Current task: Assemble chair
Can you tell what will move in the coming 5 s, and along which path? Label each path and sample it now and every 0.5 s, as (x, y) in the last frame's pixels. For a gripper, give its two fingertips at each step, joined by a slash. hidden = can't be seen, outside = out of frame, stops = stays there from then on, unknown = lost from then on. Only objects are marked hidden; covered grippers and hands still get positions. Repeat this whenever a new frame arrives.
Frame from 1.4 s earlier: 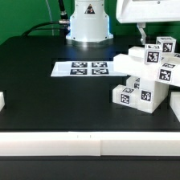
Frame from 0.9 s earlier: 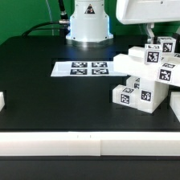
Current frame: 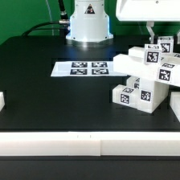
white tagged cube nut: (165, 46) (165, 46) (166, 46) (167, 46) (168, 46) (170, 46) (170, 46) (170, 46) (171, 46) stops
gripper: (158, 43)/(172, 43) (159, 42)/(173, 43) (161, 42)/(173, 44) (165, 41)/(174, 44) (167, 41)/(176, 44) (161, 39)/outside (156, 40)/outside (156, 40)/outside (155, 42)/outside (164, 42)/(177, 41) (164, 42)/(177, 41)

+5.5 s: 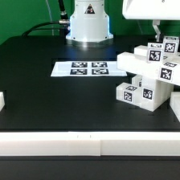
gripper: (164, 41)/(178, 41) (165, 40)/(178, 42) (168, 40)/(178, 42) (169, 39)/outside (165, 37)/outside (163, 37)/outside (158, 39)/outside (157, 41)/outside (158, 42)/outside (158, 43)/outside (166, 42)/(178, 40)

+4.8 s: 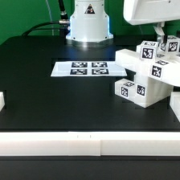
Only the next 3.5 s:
white tagged cube nut: (173, 45) (173, 45) (172, 44) (173, 44) (176, 44) (178, 44) (178, 44) (178, 46)
white chair assembly: (152, 73) (152, 72) (152, 72) (153, 71) (156, 70) (159, 69) (159, 68) (161, 70)
gripper: (166, 42)/(178, 40) (165, 41)/(178, 40) (165, 41)/(178, 41) (168, 40)/outside (171, 39)/outside (175, 39)/outside (178, 38)/outside (176, 37)/outside

